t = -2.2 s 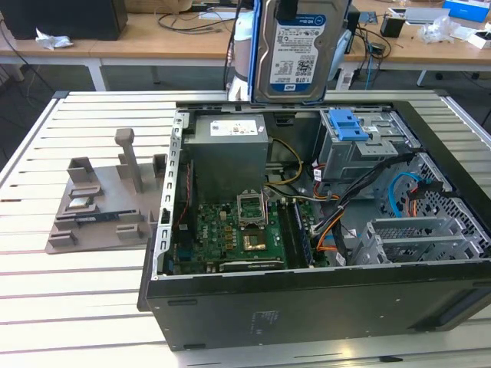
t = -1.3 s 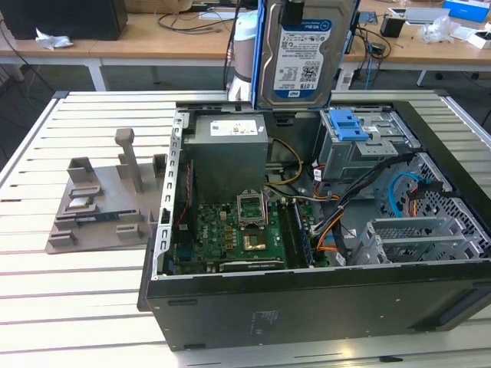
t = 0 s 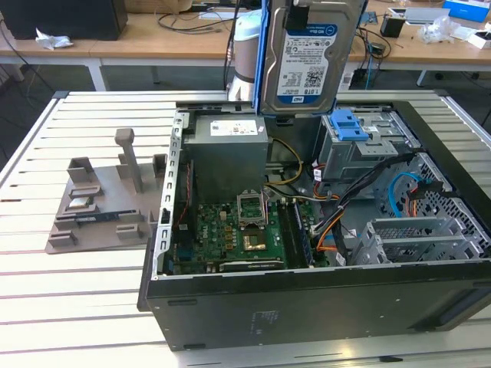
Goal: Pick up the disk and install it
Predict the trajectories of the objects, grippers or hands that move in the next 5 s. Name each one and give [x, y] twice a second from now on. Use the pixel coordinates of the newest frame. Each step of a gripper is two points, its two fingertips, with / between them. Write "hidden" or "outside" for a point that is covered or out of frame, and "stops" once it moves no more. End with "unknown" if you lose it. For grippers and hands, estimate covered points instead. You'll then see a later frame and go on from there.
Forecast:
hard disk in blue caddy: [305, 56] [308, 59] [312, 62] [314, 64] [317, 67] [319, 70] [322, 73] [325, 76] [328, 80] [331, 83] [335, 87]
gripper: [285, 23]/[291, 32] [287, 26]/[293, 35] [289, 28]/[295, 37] [291, 30]/[297, 40] [293, 32]/[300, 42] [295, 34]/[302, 45] [297, 37]/[304, 48] [300, 40]/[307, 52] [303, 45]/[310, 57] [306, 51]/[314, 63] [308, 53]/[316, 66]

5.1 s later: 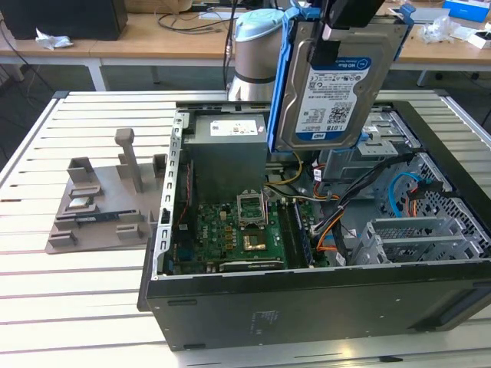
hard disk in blue caddy: [335, 87] [336, 86] [336, 86] [336, 86] [347, 95] [356, 104] [362, 113] [368, 122] [374, 130] [383, 137] [397, 140]
gripper: [308, 52]/[316, 66] [308, 51]/[315, 65] [309, 50]/[315, 65] [309, 50]/[315, 65] [311, 54]/[317, 68] [330, 66]/[338, 82] [334, 72]/[343, 89] [339, 79]/[348, 97] [344, 88]/[353, 108] [351, 102]/[362, 123] [365, 105]/[377, 127]

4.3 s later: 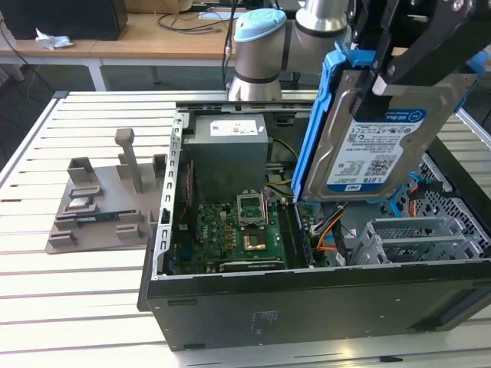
hard disk in blue caddy: [377, 136] [391, 139] [405, 142] [419, 145] [433, 148] [442, 153] [449, 159] [457, 165] [462, 170] [467, 174] [473, 179]
gripper: [348, 96]/[358, 116] [357, 105]/[369, 127] [380, 106]/[392, 128] [396, 107]/[410, 129] [417, 109]/[432, 130] [427, 114]/[442, 135] [429, 123]/[444, 145] [443, 129]/[458, 150] [450, 137]/[465, 157] [458, 140]/[473, 160] [459, 142]/[475, 162]

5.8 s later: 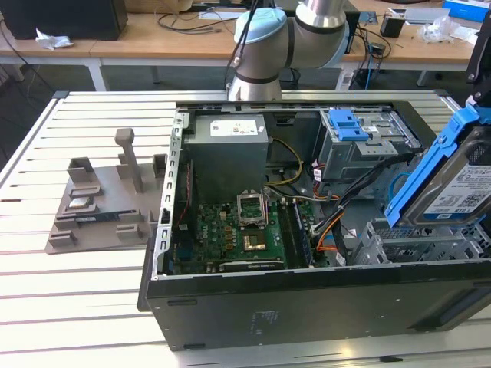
hard disk in blue caddy: [470, 176] [467, 178] [463, 180] [460, 182] [456, 184] [453, 188] [449, 193] [444, 198] [440, 203] [429, 215] [414, 233]
gripper: [457, 140]/[472, 160] [457, 140]/[472, 160] [454, 144]/[469, 163] [451, 148]/[465, 168] [443, 151]/[457, 170] [439, 156]/[453, 175] [435, 163]/[447, 182] [429, 172]/[441, 190] [425, 177]/[437, 196] stops

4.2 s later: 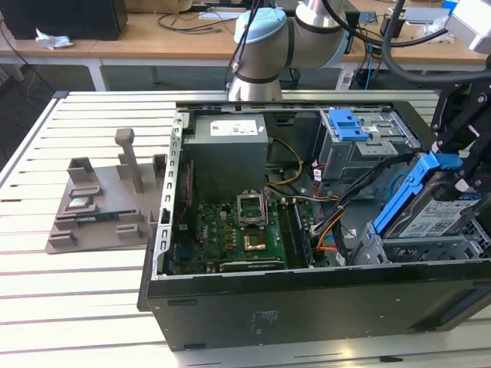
hard disk in blue caddy: [439, 205] [423, 222] [407, 240] [404, 243] stops
gripper: [425, 177]/[437, 196] [424, 175]/[439, 199] [424, 175]/[439, 199] [428, 184]/[432, 190] [430, 187]/[430, 187] [433, 183]/[433, 184] [438, 180]/[439, 180] [442, 181]/[443, 181] [442, 184]/[443, 185] [445, 182]/[446, 183] [447, 181]/[448, 182]

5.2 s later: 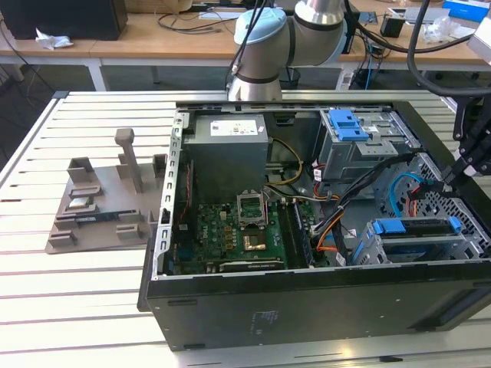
gripper: [447, 182]/[448, 182] [447, 182]/[448, 182] [446, 180]/[449, 184] [443, 176]/[454, 192] [429, 168]/[439, 183] [426, 169]/[435, 183] [428, 173]/[438, 187] [428, 175]/[438, 189] [428, 176]/[438, 190] stops

